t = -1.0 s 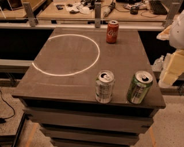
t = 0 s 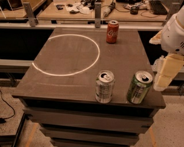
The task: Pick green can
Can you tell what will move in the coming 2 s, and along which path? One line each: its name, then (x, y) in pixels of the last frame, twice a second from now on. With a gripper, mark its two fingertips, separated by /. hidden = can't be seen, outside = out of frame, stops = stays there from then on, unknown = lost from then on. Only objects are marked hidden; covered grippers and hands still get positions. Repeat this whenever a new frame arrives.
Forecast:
robot gripper: (157, 89)/(150, 42) (151, 91)/(145, 55) (144, 94)/(139, 67) (140, 92)/(136, 75) (140, 90)/(136, 73)

